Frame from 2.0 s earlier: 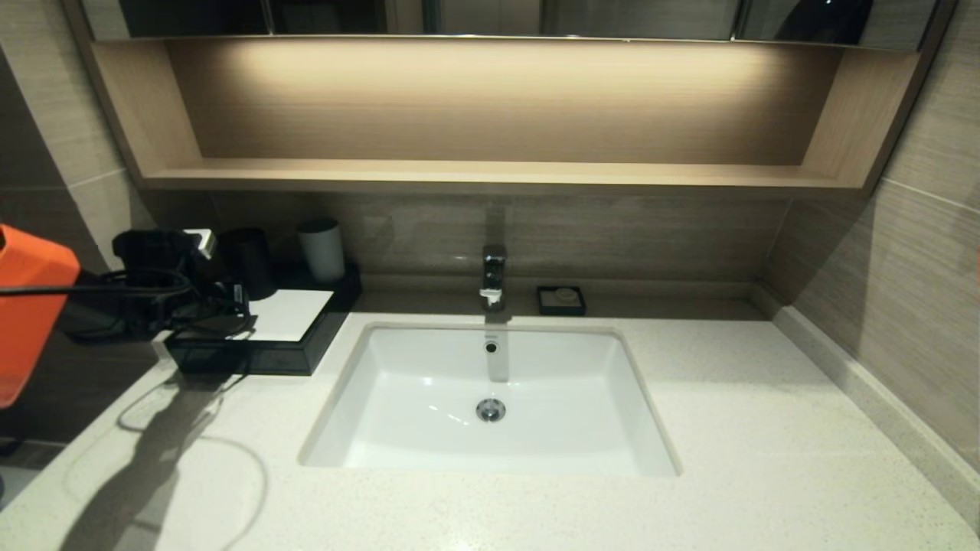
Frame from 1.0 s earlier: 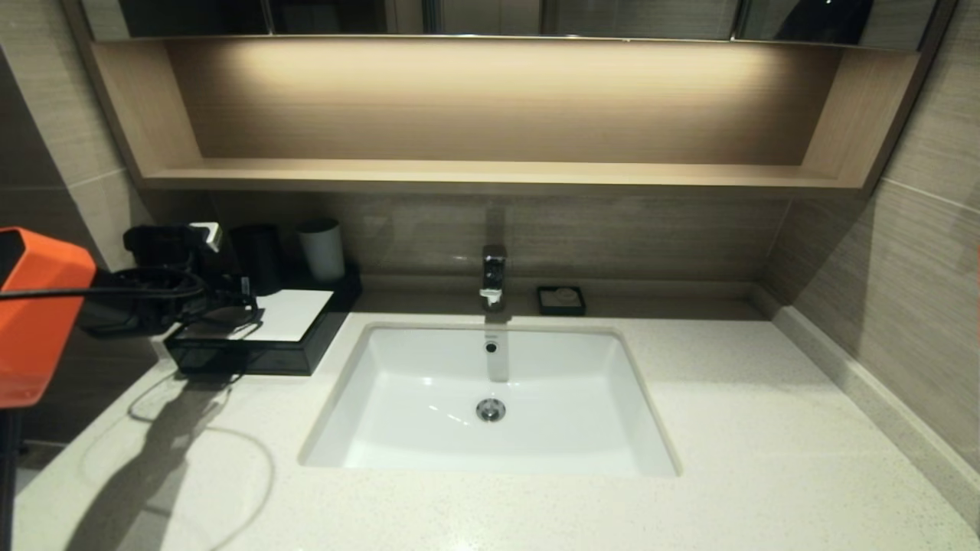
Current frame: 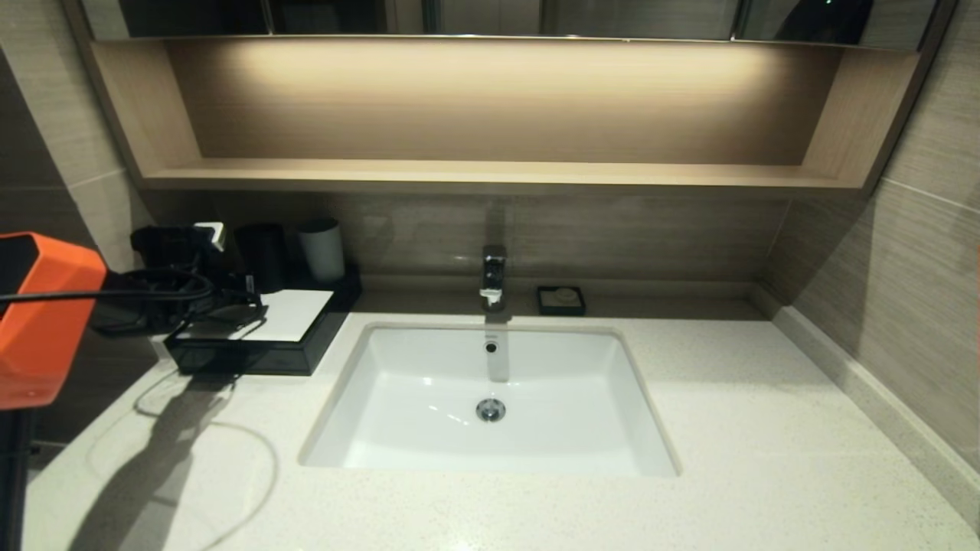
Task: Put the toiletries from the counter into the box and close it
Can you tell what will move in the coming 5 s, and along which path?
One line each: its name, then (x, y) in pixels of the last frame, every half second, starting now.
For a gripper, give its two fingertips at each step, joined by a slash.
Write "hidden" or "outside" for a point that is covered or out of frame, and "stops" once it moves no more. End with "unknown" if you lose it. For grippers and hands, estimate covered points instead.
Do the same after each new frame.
robot's left gripper: (246, 283)/(248, 283) (249, 283)/(251, 282) (250, 283)/(251, 283) (247, 287)/(249, 287) (259, 286)/(260, 286) (262, 283)/(264, 283) (265, 283)/(266, 283) (261, 285)/(262, 285) (237, 297)/(239, 296) (179, 276)/(181, 275) (118, 281)/(121, 281)

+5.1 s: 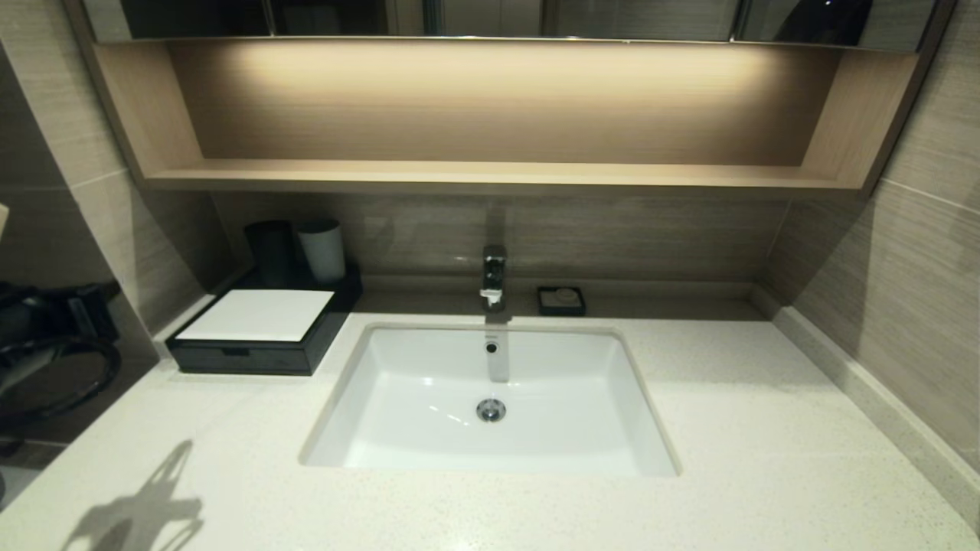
robot's left gripper: (114, 289)/(116, 288) (80, 355)/(83, 355) (43, 446)/(47, 446) (24, 516)/(27, 516) outside outside outside outside outside outside outside

